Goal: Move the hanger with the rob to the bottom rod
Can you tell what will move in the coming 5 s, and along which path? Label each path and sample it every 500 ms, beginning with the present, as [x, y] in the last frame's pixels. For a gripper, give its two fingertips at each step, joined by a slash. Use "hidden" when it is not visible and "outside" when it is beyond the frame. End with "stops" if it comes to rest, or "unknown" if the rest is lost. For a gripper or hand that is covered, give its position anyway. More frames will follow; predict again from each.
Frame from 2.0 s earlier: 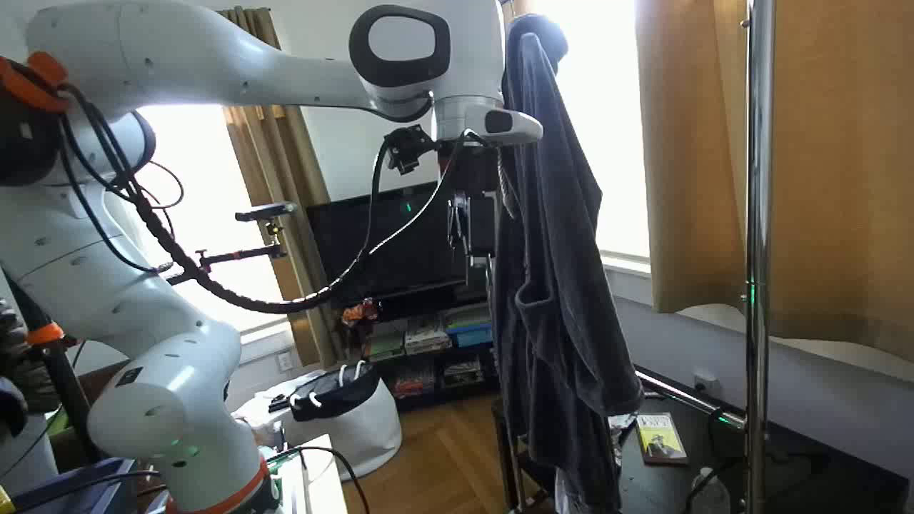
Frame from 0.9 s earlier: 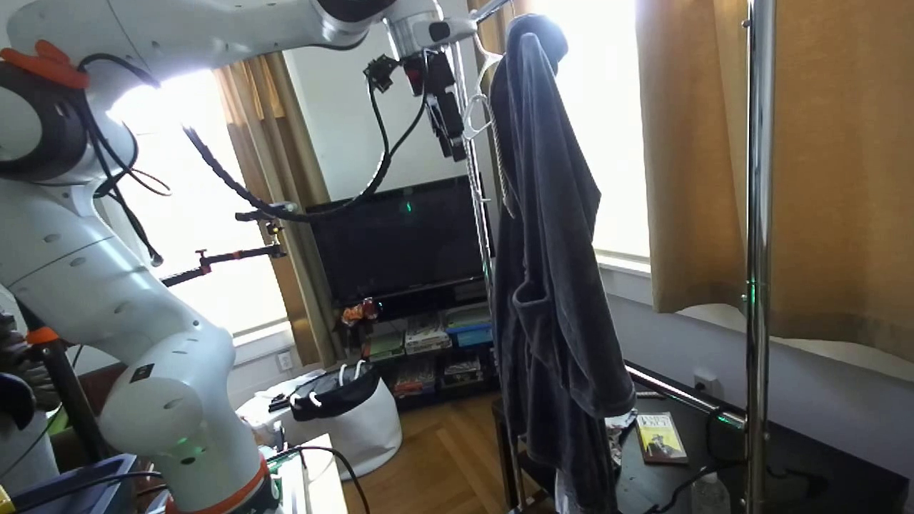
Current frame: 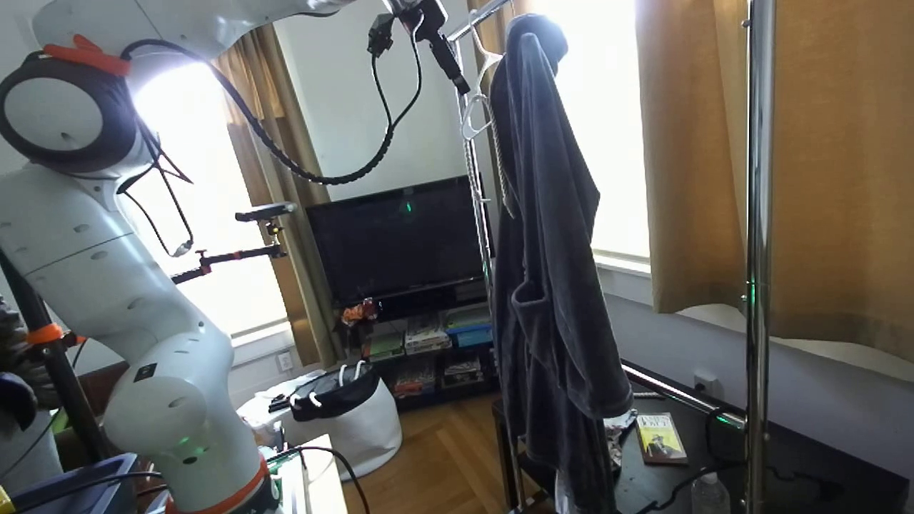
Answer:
dark grey robe: [557, 274] [557, 274] [557, 274] [555, 275] [553, 275] [549, 277] [541, 281] stops
chrome clothes rack: [617, 257] [617, 257] [617, 257] [614, 257] [611, 258] [606, 259] [598, 260] stops
white plastic hanger: [496, 87] [496, 87] [496, 87] [493, 87] [490, 87] [481, 87] [462, 89] stops
gripper: [468, 93]/[461, 80] [495, 71]/[486, 52] [511, 75]/[505, 63] [509, 64]/[509, 63] [500, 31]/[500, 30] [491, 69]/[491, 68] [476, 58]/[471, 49] [451, 47]/[442, 44] [467, 27]/[458, 26] [468, 25]/[458, 41] [473, 7]/[461, 31]

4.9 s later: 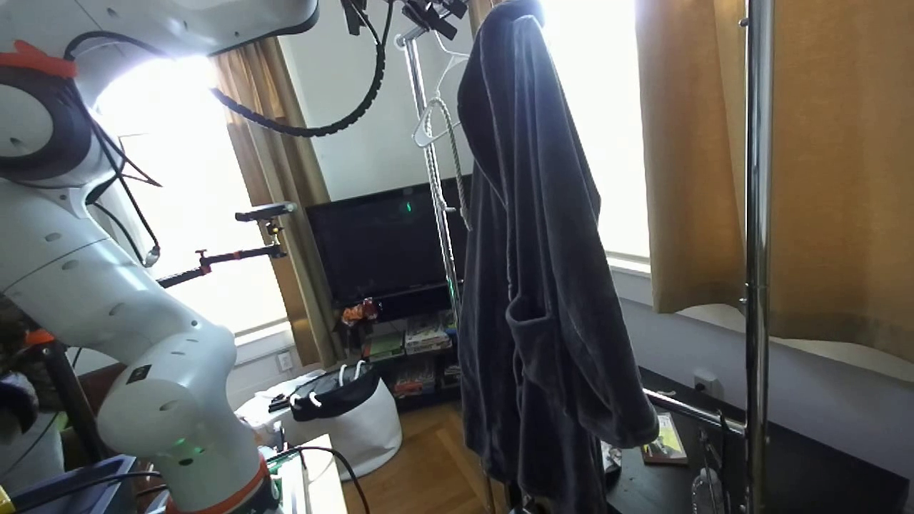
dark grey robe: [541, 281] [543, 281] [543, 281] [543, 281] [542, 281] [542, 279] [553, 274] [544, 266] [520, 273] [500, 291] [479, 310]
white plastic hanger: [454, 90] [457, 89] [460, 89] [463, 89] [464, 90] [464, 90] [487, 88] [492, 87] [488, 87] [494, 87] [500, 87]
gripper: [466, 11]/[457, 33] outside/[480, 13] outside/[486, 8] [522, 1]/[479, 27] [520, 22]/[473, 37] [529, 55]/[493, 64] [540, 49]/[530, 53] [535, 54]/[535, 54] [507, 22]/[507, 22] [478, 53]/[478, 53] [454, 114]/[453, 114]

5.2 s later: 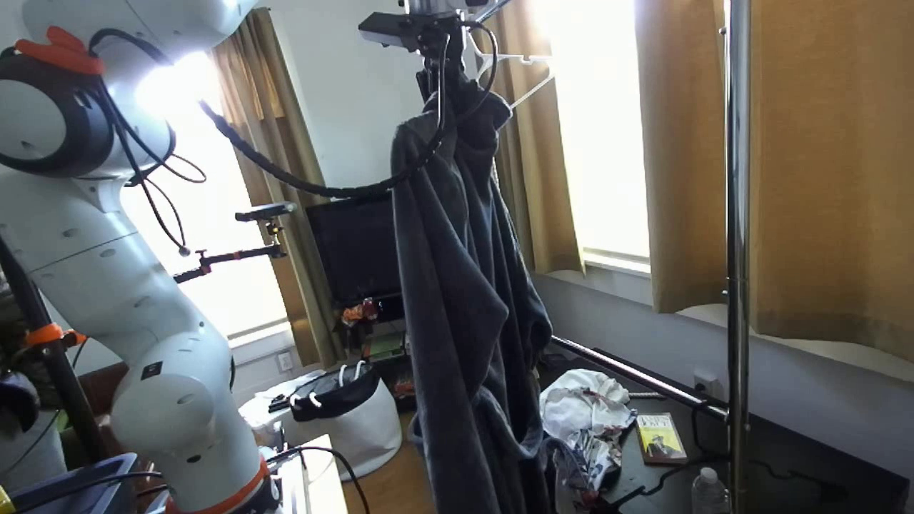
dark grey robe: [471, 317] [473, 336] [478, 374] [476, 398] [496, 426] [521, 452] [532, 461] [545, 475] [558, 478] [567, 480] [573, 480]
gripper: [453, 133]/[453, 133] [459, 157]/[459, 157] [452, 227]/[452, 227] [454, 246]/[454, 246] [479, 309]/[479, 308] [484, 349]/[483, 349] [514, 370]/[514, 370] [540, 392]/[540, 392] [561, 399]/[561, 399] [577, 400]/[577, 400] [588, 409]/[587, 406]

